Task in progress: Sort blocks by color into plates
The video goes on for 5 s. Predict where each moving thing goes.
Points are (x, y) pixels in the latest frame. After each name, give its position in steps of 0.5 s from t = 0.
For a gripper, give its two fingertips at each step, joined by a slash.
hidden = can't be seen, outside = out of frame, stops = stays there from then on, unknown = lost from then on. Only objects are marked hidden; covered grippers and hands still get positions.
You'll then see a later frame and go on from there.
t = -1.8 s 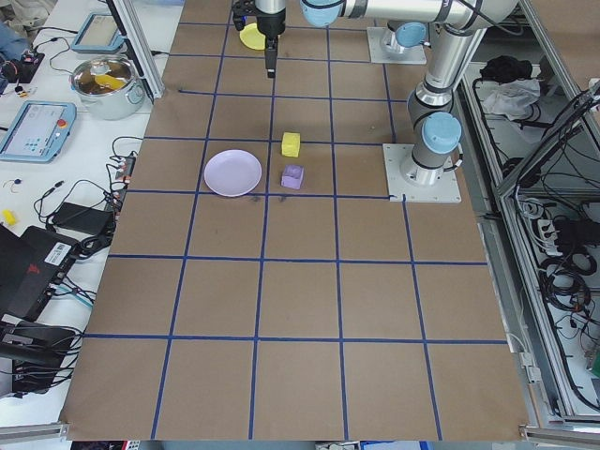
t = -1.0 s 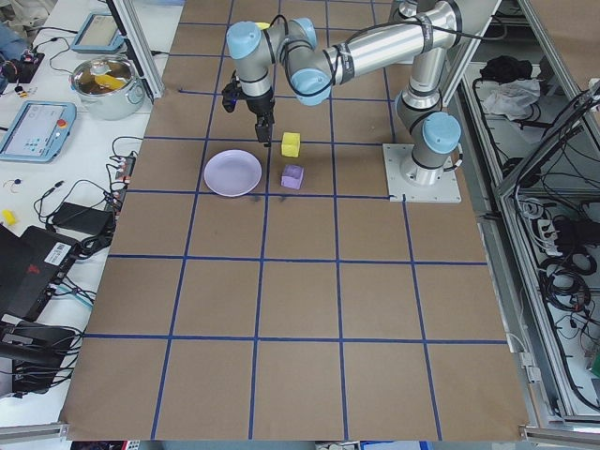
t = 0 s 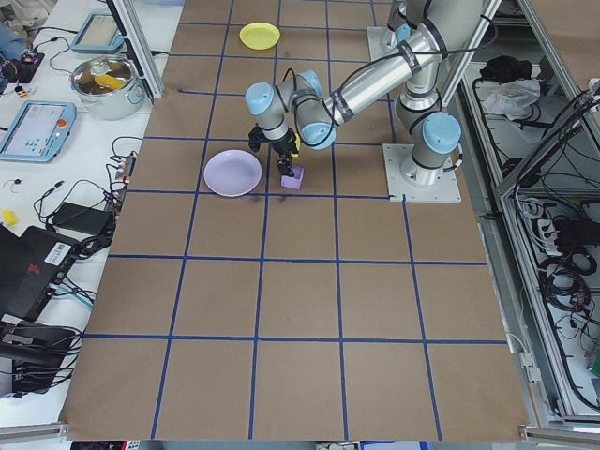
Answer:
purple block: (292, 176) (292, 176) (292, 176) (292, 176) (292, 176) (272, 173) (252, 169) (232, 165) (230, 167) (229, 170) (227, 173)
robot's left gripper: (291, 175)/(295, 155) (289, 180)/(293, 160) (290, 183)/(294, 162) (293, 180)/(294, 174) (293, 179)/(294, 175) (274, 176)/(276, 169) (242, 173)/(243, 166) (233, 173)/(234, 166) (234, 176)/(235, 165) (229, 180)/(231, 160) (224, 175)/(227, 155)

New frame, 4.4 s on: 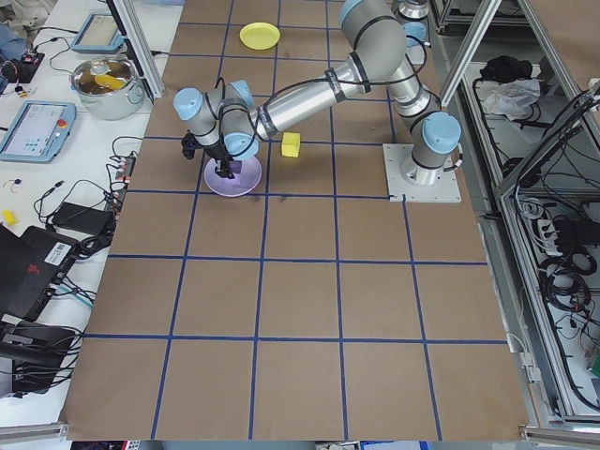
yellow block: (291, 144) (291, 144) (291, 144) (291, 144) (291, 144) (291, 144) (291, 144) (291, 144) (295, 130) (299, 112) (299, 96)
robot's left gripper: (231, 180)/(233, 160) (225, 178)/(228, 157) (221, 166)/(224, 145) (225, 147)/(227, 127) (252, 126)/(254, 107) (278, 136)/(282, 117) (288, 146)/(292, 128) (292, 146)/(292, 141) (292, 143)/(292, 141) (300, 106)/(300, 105) (302, 72)/(302, 72)

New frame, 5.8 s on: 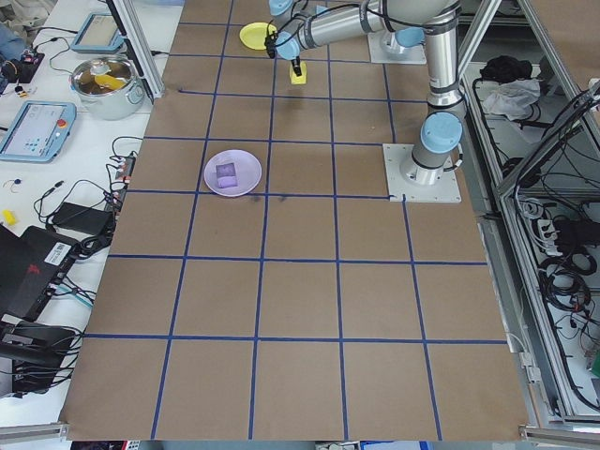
yellow block: (298, 72) (295, 76) (292, 79) (292, 79) (292, 79) (292, 79) (292, 79) (292, 79) (292, 79) (287, 69) (276, 50)
robot's left gripper: (300, 77)/(297, 64) (294, 81)/(291, 65) (289, 75)/(287, 57) (266, 78)/(266, 57) (258, 106)/(258, 86) (257, 92)/(257, 74) (256, 88)/(256, 71) (255, 90)/(255, 72) stops
robot's right gripper: outside outside outside outside (288, 19)/(282, 6) (291, 54)/(283, 42) (295, 70)/(287, 59) (297, 79)/(290, 68) (295, 83)/(294, 82) (291, 83)/(291, 83) (280, 62)/(280, 62)

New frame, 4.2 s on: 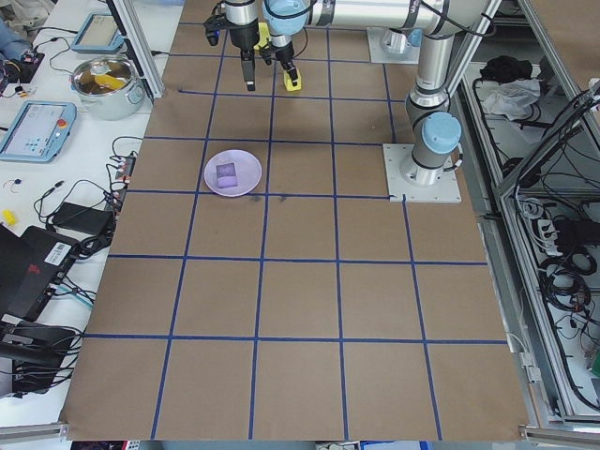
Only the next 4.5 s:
yellow block: (292, 79) (282, 60) (271, 41) (262, 27) (260, 30) stops
robot's right gripper: (293, 84)/(293, 84) (287, 78)/(287, 78) (272, 42)/(272, 42) (265, 22)/(265, 22) (262, 26)/(261, 21) (259, 28)/(256, 16) (260, 19)/(257, 6) outside outside outside

